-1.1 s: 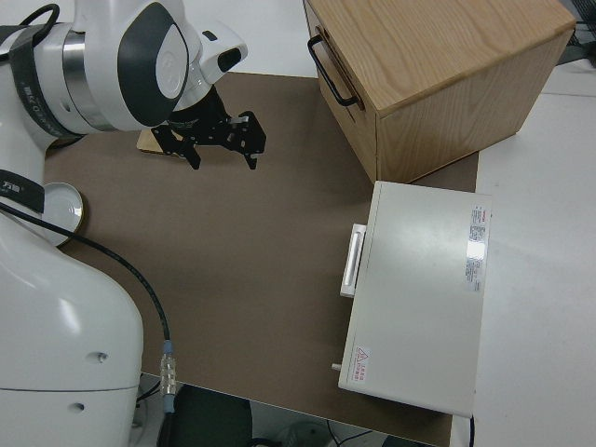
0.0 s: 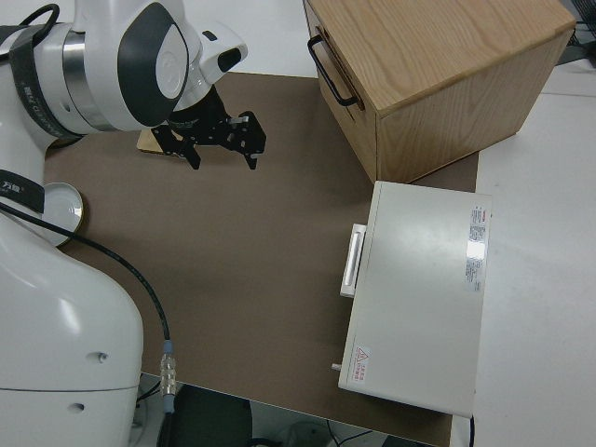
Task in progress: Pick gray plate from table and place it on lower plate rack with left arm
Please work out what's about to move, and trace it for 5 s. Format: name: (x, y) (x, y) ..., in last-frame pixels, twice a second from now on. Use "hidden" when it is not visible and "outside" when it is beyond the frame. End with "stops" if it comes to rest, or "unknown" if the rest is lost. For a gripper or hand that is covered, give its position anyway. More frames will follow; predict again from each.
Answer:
gray plate: (52, 215) (52, 215) (52, 215) (52, 215) (52, 215) (52, 216) (51, 218) (43, 207) (31, 191) hidden hidden

